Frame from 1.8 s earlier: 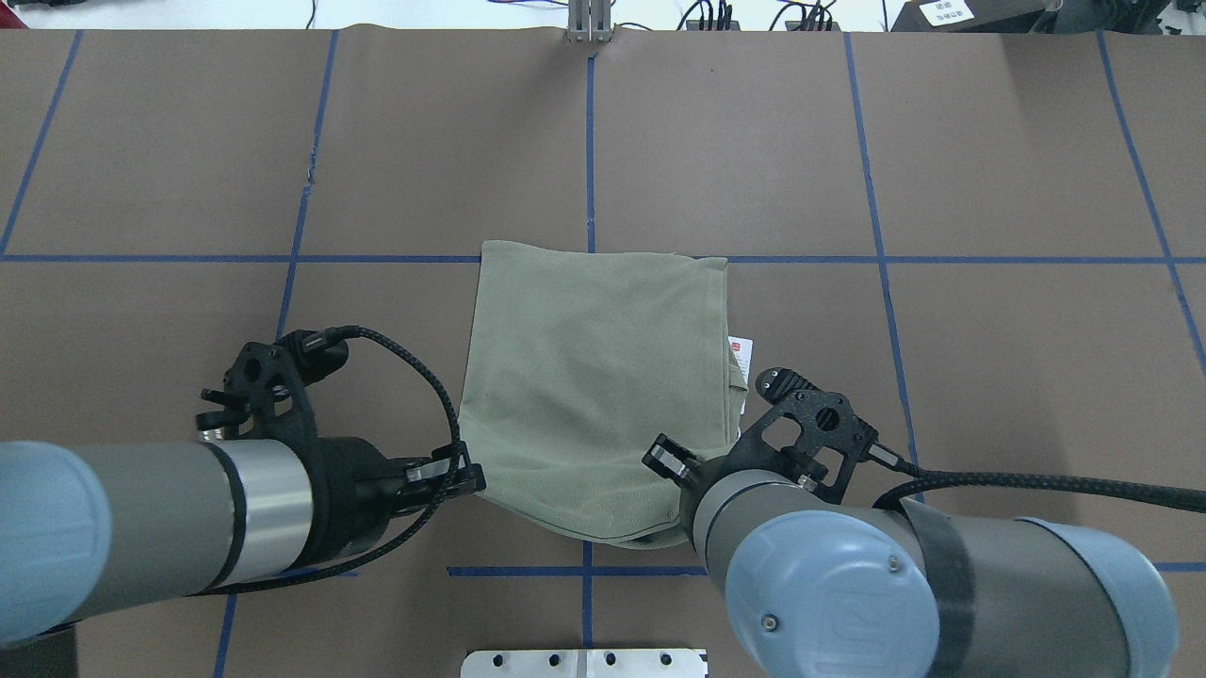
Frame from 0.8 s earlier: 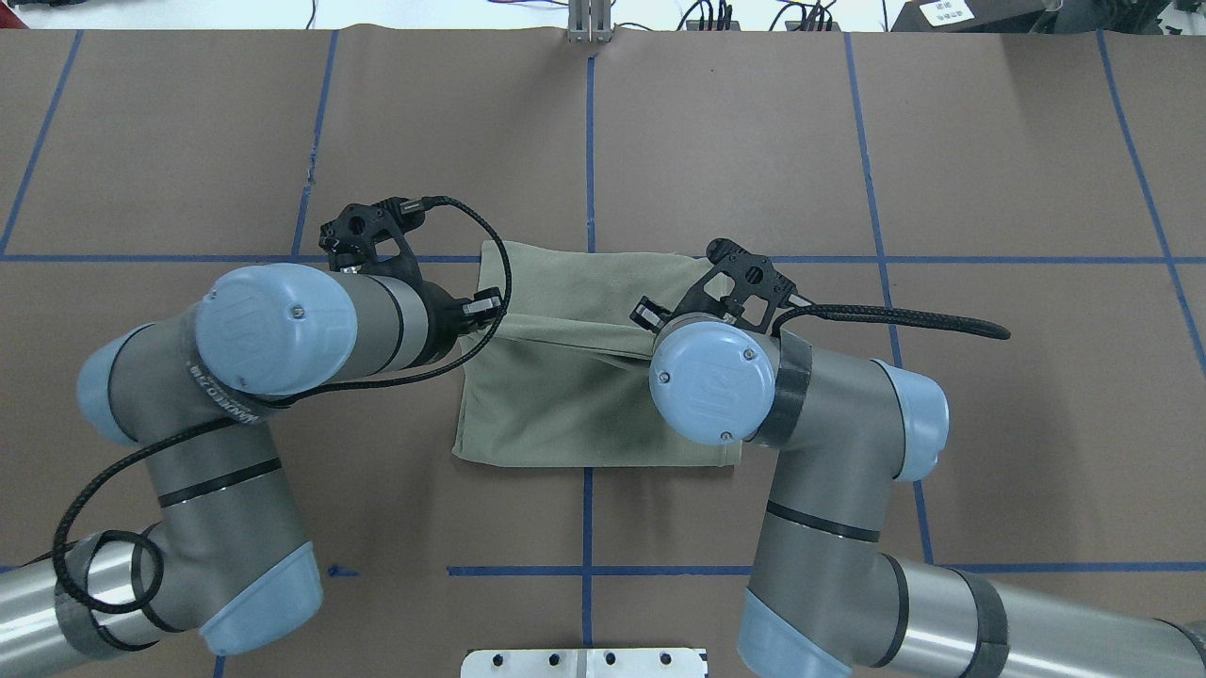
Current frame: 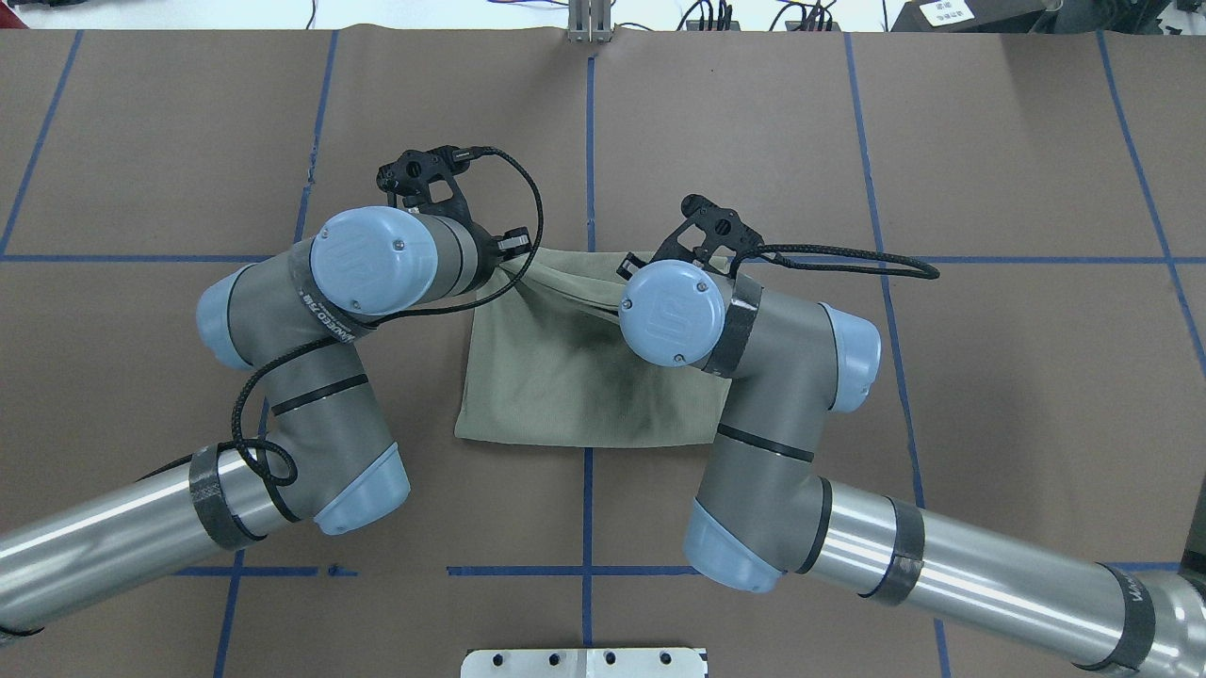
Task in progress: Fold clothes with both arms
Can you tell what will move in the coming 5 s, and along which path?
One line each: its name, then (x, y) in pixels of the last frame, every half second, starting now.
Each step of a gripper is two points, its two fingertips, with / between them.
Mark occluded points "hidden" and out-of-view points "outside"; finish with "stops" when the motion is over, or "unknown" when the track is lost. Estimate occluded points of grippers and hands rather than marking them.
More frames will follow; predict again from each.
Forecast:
robot's left gripper: (499, 254)/(500, 253) (501, 251)/(503, 250) (481, 234)/(510, 231) (425, 221)/(490, 219) (423, 219)/(488, 217) (423, 219)/(488, 217) (428, 235)/(493, 233) (443, 280)/(510, 283) (444, 287)/(509, 293) (440, 266)/(505, 273) (429, 223)/(493, 232)
robot's right gripper: (670, 289)/(675, 292) (668, 279)/(673, 282) (639, 266)/(682, 284) (601, 301)/(669, 319) (620, 318)/(687, 327) (694, 245)/(758, 249) (725, 176)/(792, 182) (714, 170)/(781, 177) stops

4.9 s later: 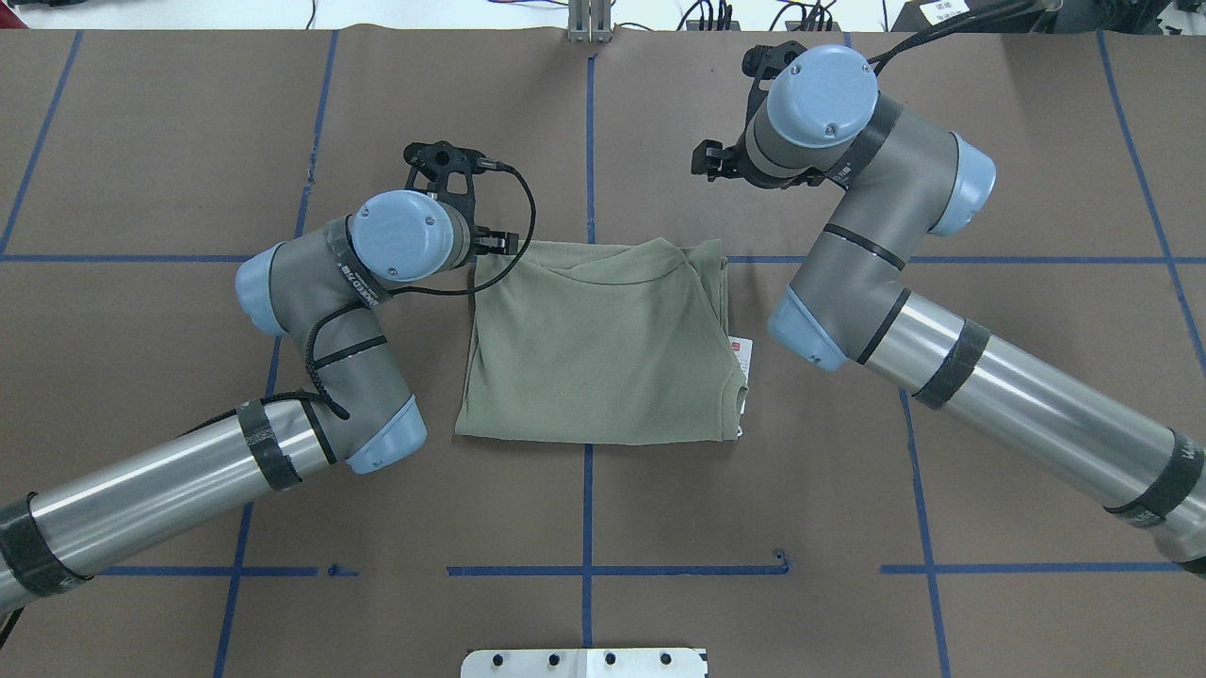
robot's left gripper: (433, 231)/(497, 240) (405, 163)/(471, 174) (241, 80)/(318, 111) outside outside outside outside outside outside stops
robot's right gripper: (714, 175)/(780, 181) (711, 173)/(779, 178) (897, 122)/(978, 104) (1204, 141)/outside outside outside outside stops

